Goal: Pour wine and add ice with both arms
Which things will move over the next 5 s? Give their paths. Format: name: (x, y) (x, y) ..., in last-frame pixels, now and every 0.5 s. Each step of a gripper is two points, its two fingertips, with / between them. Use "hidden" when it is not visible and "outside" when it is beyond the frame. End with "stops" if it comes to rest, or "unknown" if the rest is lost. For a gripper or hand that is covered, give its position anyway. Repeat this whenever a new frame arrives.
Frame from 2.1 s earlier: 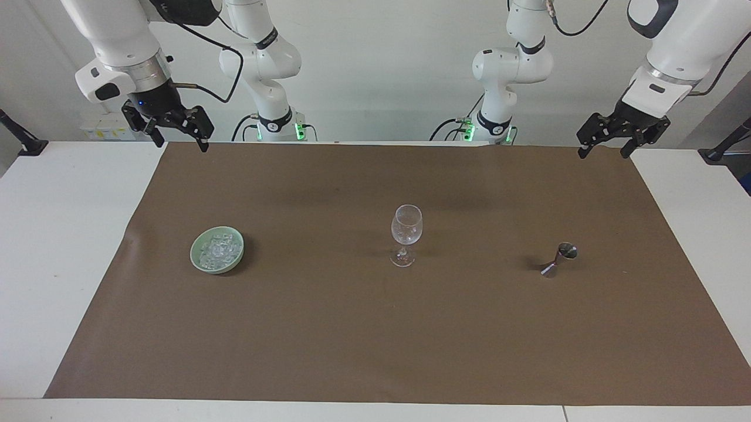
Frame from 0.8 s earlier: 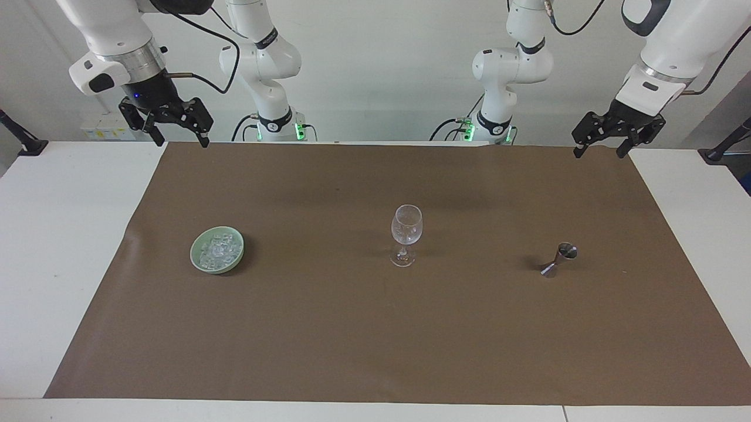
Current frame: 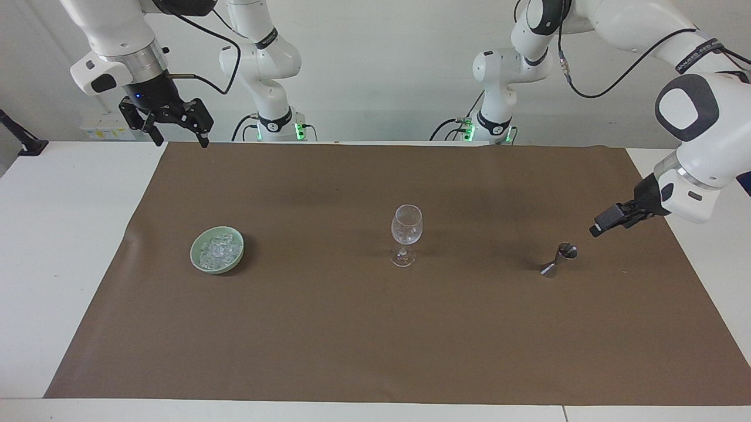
robot's left gripper: (595, 232)/(624, 224) (606, 270)/(610, 248) (613, 285)/(598, 256) (606, 285)/(585, 256) (598, 280)/(577, 252) (588, 280)/(564, 254) (570, 272)/(550, 246) (567, 270)/(546, 245) (564, 270)/(543, 246) stops

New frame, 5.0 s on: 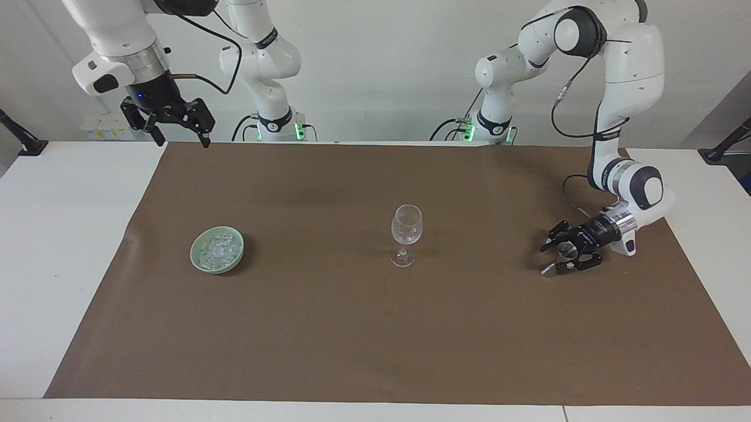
metal jigger: (559, 259) (555, 255) (554, 254) (559, 246) (541, 232) (509, 218) (475, 212) (456, 211) (441, 210) (436, 214) (434, 222)
robot's left gripper: (559, 269)/(543, 251) (553, 264)/(547, 258) (553, 264)/(548, 258) (565, 259)/(559, 252) (544, 240)/(539, 233) (509, 228)/(504, 220) (474, 222)/(470, 215) (447, 221)/(443, 214) (441, 220)/(438, 214) (435, 224)/(432, 219) (437, 231)/(433, 227)

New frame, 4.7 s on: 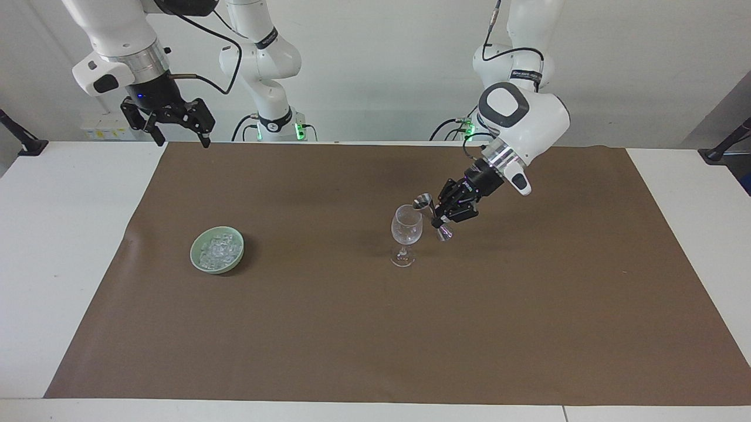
metal jigger: (433, 217) (435, 225) (437, 227) (437, 226) (438, 225) (440, 224) (439, 222) (432, 217) (429, 215) (433, 218) (458, 224)
robot's left gripper: (435, 227)/(432, 223) (436, 234)/(433, 230) (438, 235)/(436, 232) (440, 232)/(439, 230) (441, 231)/(441, 230) (445, 231)/(445, 230) (439, 226)/(441, 227) (433, 223)/(436, 224) (431, 220)/(434, 221) (432, 224)/(434, 224) (451, 230)/(450, 229)

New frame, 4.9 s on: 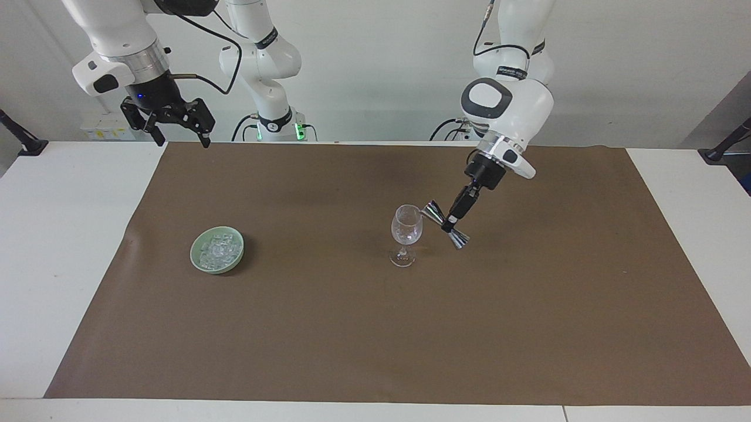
metal jigger: (445, 225) (503, 222) (557, 226) (585, 245) (574, 253) (565, 254) stops
clear ice cube: (217, 252) (217, 252) (217, 252) (217, 252) (217, 252) (217, 252) (217, 252) (217, 252) (217, 252) (213, 245) (232, 224)
robot's left gripper: (445, 231)/(445, 230) (497, 225)/(494, 222) (564, 236)/(556, 231) (588, 257)/(580, 252) (578, 263)/(571, 258) (567, 264)/(560, 259) (565, 264)/(557, 258) (575, 266)/(552, 250) (600, 256)/(573, 234) (633, 246)/(617, 227) (633, 235)/(642, 222)
robot's right gripper: (163, 143)/(205, 145) (162, 140)/(204, 141) (171, 173)/(213, 172) (178, 207)/(219, 202) (187, 239)/(225, 229) (199, 251)/(231, 240) (206, 254)/(227, 247) (207, 255)/(224, 249) (212, 255)/(221, 252) (211, 252)/(219, 249) (223, 228)/(232, 227)

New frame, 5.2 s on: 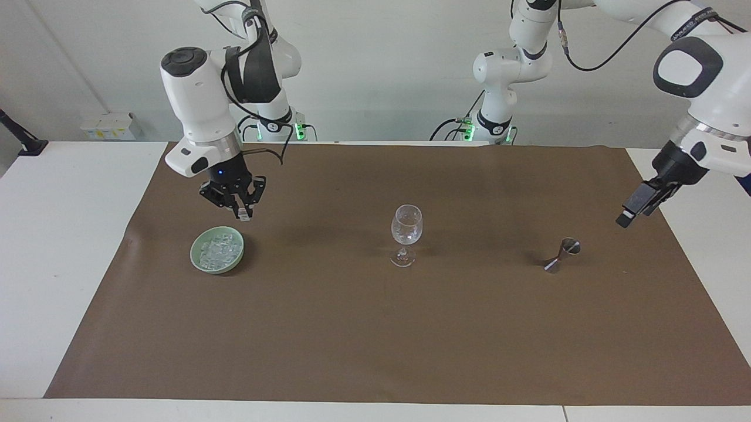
clear ice cube: (244, 215) (304, 194) (344, 188) (381, 192) (406, 206) (411, 211) (410, 222) (407, 234) stops
robot's left gripper: (625, 225)/(645, 214) (600, 179)/(637, 176) (585, 147)/(626, 148) (576, 146)/(617, 148) stops
robot's right gripper: (238, 217)/(247, 216) (300, 195)/(309, 195) (364, 191)/(373, 190) (403, 201)/(412, 199) (404, 210)/(413, 208) (408, 215)/(417, 213) (406, 215)/(418, 213) (403, 214)/(424, 210) (371, 195)/(410, 191) (299, 184)/(339, 185) (260, 162)/(301, 167)

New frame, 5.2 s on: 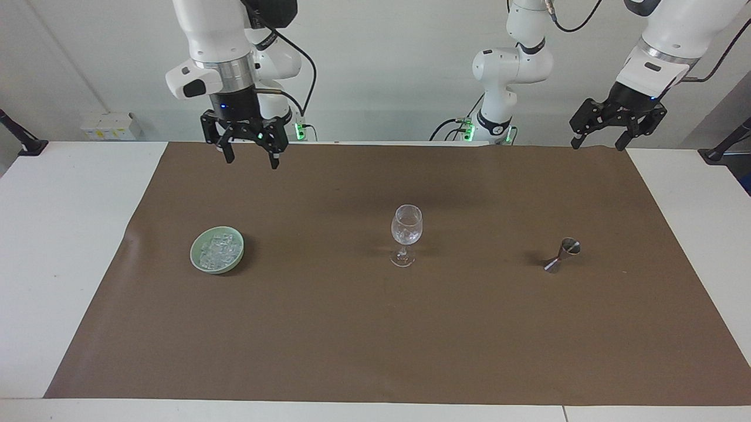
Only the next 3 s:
robot's right gripper: (235, 161)/(276, 166) (170, 147)/(213, 151) (153, 142)/(196, 145) (159, 141)/(201, 144) stops

